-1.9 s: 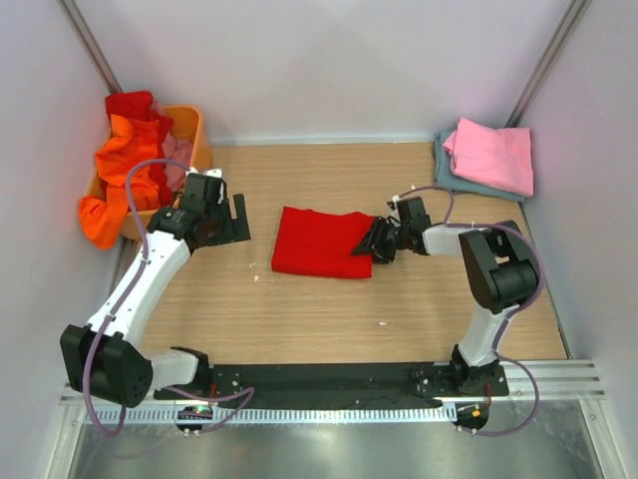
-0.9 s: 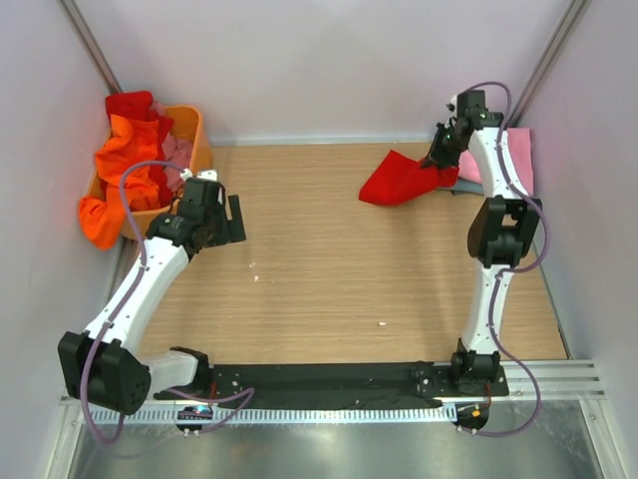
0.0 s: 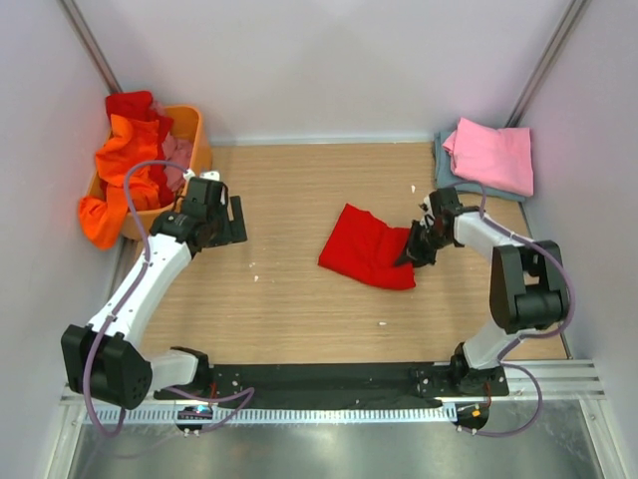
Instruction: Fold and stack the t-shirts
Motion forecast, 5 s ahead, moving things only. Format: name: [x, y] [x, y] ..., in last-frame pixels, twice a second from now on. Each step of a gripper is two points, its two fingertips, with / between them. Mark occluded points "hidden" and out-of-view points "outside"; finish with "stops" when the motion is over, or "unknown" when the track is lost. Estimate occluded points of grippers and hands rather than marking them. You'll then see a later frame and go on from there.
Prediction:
folded red t-shirt: [367, 249] [374, 253] [375, 254] [379, 249] [429, 200] [434, 178] [449, 156] [473, 140] [488, 136] [489, 148] [490, 152]
robot's left gripper: [210, 240]/[241, 235] [274, 247]/[304, 245] [290, 250]/[318, 245] [251, 245]/[284, 244] [214, 273]/[250, 272] stops
robot's right gripper: [396, 265]/[397, 266] [412, 251]/[442, 265] [408, 247]/[431, 265] [411, 246]/[411, 247] [448, 168]/[448, 168] [449, 146]/[449, 146] [456, 110]/[456, 111] [500, 98]/[500, 99] [522, 116]/[522, 117] [526, 129]/[547, 147] [562, 110]/[584, 136]

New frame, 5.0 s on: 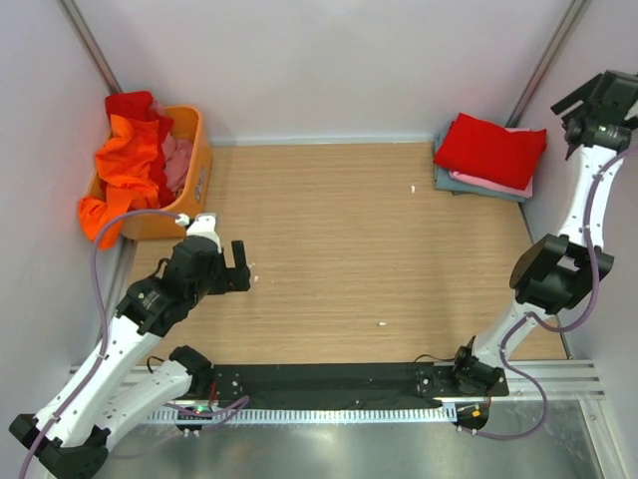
folded red t-shirt: [490, 152] [490, 152] [490, 152] [490, 152] [487, 153] [457, 160] stops
folded pink t-shirt: [491, 159] [491, 159] [491, 159] [491, 159] [486, 162] [460, 169] stops
folded grey-blue t-shirt: [480, 167] [480, 167] [480, 167] [480, 167] [473, 168] [448, 175] stops
robot's right gripper: [561, 110]/[583, 136] [411, 174]/[436, 183] [423, 171]/[446, 175] [434, 184]/[440, 185] [427, 185]/[427, 185] [397, 193]/[400, 193] [428, 163]/[447, 170] [465, 188]/[480, 201] [475, 187]/[490, 202] [485, 185]/[485, 185] [493, 169]/[506, 181]

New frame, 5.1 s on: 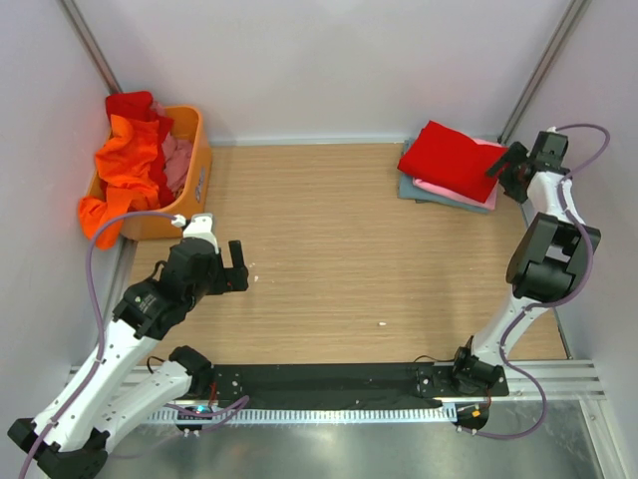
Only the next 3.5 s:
folded red t-shirt: [454, 161] [454, 161] [453, 159] [463, 160] [467, 163] stops
robot's left gripper: [208, 272]/[246, 270] [209, 272]/[247, 270] [209, 272]/[247, 270] [210, 272]/[248, 270] [211, 272]/[249, 270] [210, 272]/[247, 270] [205, 271]/[242, 268] [197, 269]/[234, 265]
robot's right gripper: [487, 174]/[505, 191] [483, 187]/[490, 194] [492, 177]/[492, 177] [510, 178]/[510, 178] [511, 180]/[523, 194] [552, 169]/[567, 191] [349, 213]/[372, 215] [375, 252]/[404, 255]

